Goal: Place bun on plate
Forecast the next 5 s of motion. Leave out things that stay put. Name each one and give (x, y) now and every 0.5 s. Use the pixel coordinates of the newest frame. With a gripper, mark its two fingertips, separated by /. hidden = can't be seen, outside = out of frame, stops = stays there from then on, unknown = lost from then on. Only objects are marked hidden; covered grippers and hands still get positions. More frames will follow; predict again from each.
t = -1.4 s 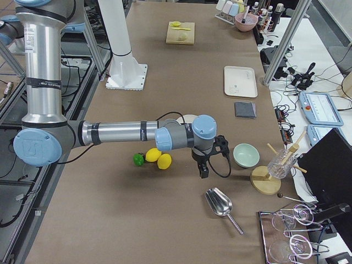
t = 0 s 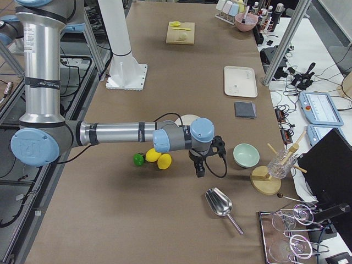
round cream plate: (189, 128) (189, 128) (189, 128) (189, 128) (189, 128) (189, 128) (190, 126) (191, 122) (191, 99) (190, 79) (187, 77)
right gripper: (201, 177)/(200, 174) (201, 175)/(200, 173) (201, 174)/(200, 171) (202, 169)/(201, 166) (204, 158)/(203, 155) (204, 150)/(204, 147) (202, 145)/(201, 142) (199, 138)/(199, 135) (195, 113)/(195, 111) (190, 91)/(189, 88) (186, 88)/(186, 86)
left gripper: outside outside outside outside outside outside outside outside outside (193, 16)/(193, 14) (189, 25)/(189, 23)

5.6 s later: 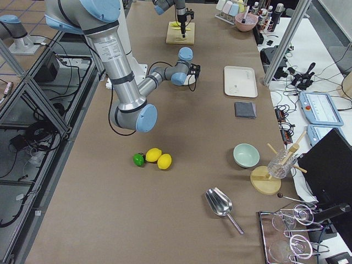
small pale bun: (183, 36) (183, 36) (185, 41) (188, 46) (190, 52) (187, 61) (184, 71) (183, 74) stops
right gripper: (181, 85)/(181, 83) (182, 84)/(182, 82) (189, 87)/(189, 85) (196, 91)/(196, 89) (202, 95)/(202, 93) (202, 99)/(202, 97) (203, 103)/(203, 101) (208, 119)/(208, 117) (214, 143)/(214, 140) (221, 165)/(220, 163) (220, 183)/(219, 181)
left gripper: (184, 37)/(184, 35) (184, 37)/(184, 35) (186, 42)/(186, 39) (189, 46)/(189, 44) (190, 52)/(190, 50) (187, 62)/(187, 59) (184, 71)/(184, 68) (190, 63)/(190, 60) (200, 45)/(200, 42) (211, 28)/(211, 25) outside

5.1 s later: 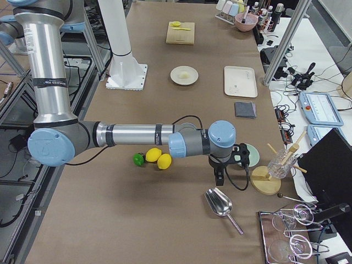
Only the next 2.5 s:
right gripper: (220, 185)/(219, 183) (219, 189)/(218, 186) (218, 193)/(217, 190) (217, 195)/(216, 192) stops

